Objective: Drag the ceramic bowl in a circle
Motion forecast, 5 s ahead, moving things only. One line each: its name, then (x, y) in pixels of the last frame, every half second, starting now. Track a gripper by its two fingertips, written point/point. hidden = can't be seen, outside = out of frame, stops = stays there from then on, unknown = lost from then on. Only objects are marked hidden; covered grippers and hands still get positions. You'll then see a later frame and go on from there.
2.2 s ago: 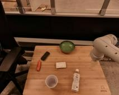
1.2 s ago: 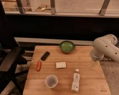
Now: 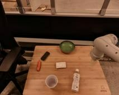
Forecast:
green ceramic bowl: (67, 47) (67, 47) (67, 47) (67, 47) (67, 47) (67, 47) (67, 46) (68, 48) (73, 51) (72, 49) (67, 50)
robot's right gripper: (91, 67)/(88, 56) (80, 57)/(79, 47) (75, 55)/(74, 45) (73, 52)/(71, 42) (67, 54)/(65, 45) (66, 55)/(65, 48) (65, 54)/(64, 50) (66, 54)/(66, 53) (75, 57)/(75, 56) (74, 53)/(74, 52) (65, 52)/(65, 52)

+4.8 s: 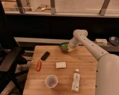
green ceramic bowl: (66, 47) (67, 54) (74, 55) (68, 47) (58, 49) (66, 49) (73, 50) (70, 50) (61, 50) (64, 50) (68, 49)
robot's right gripper: (68, 51)/(68, 50) (67, 59)/(66, 59) (76, 60)/(76, 59) (70, 51)/(70, 51) (61, 53)/(61, 52) (66, 61)/(66, 61) (77, 58)/(77, 57) (71, 53)/(71, 52) (63, 55)/(63, 54) (68, 62)/(68, 62) (76, 59)/(76, 58)

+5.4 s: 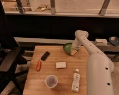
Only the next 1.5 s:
green ceramic bowl: (71, 49) (72, 51) (72, 54) (73, 55)
robot's right gripper: (71, 55)/(71, 54) (65, 55)/(65, 55) (70, 61)/(70, 61) (75, 61)/(75, 61)

